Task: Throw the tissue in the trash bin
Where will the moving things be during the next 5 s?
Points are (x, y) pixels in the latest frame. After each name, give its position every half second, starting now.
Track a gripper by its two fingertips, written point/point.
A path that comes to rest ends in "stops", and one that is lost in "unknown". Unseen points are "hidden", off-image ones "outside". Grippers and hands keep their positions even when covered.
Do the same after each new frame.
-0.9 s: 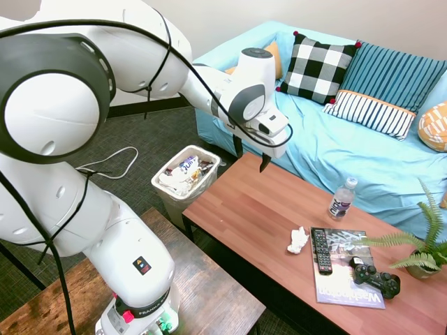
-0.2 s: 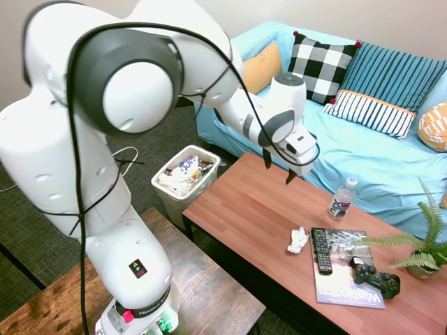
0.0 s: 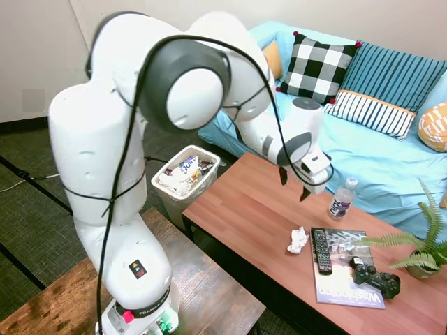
crumpled white tissue: (298, 240) (298, 241) (302, 248) (301, 246) (299, 243) (286, 227) (255, 184) (229, 158) (210, 164) (192, 170) (181, 173)
gripper: (301, 198)/(285, 183) (309, 230)/(296, 214) (307, 246)/(296, 228) (306, 247)/(295, 230) (303, 245)/(297, 235) (299, 233)/(298, 230) (279, 186)/(279, 186) (223, 145)/(223, 145) (189, 147)/(189, 147) (186, 149)/(186, 149) (188, 149)/(182, 145)

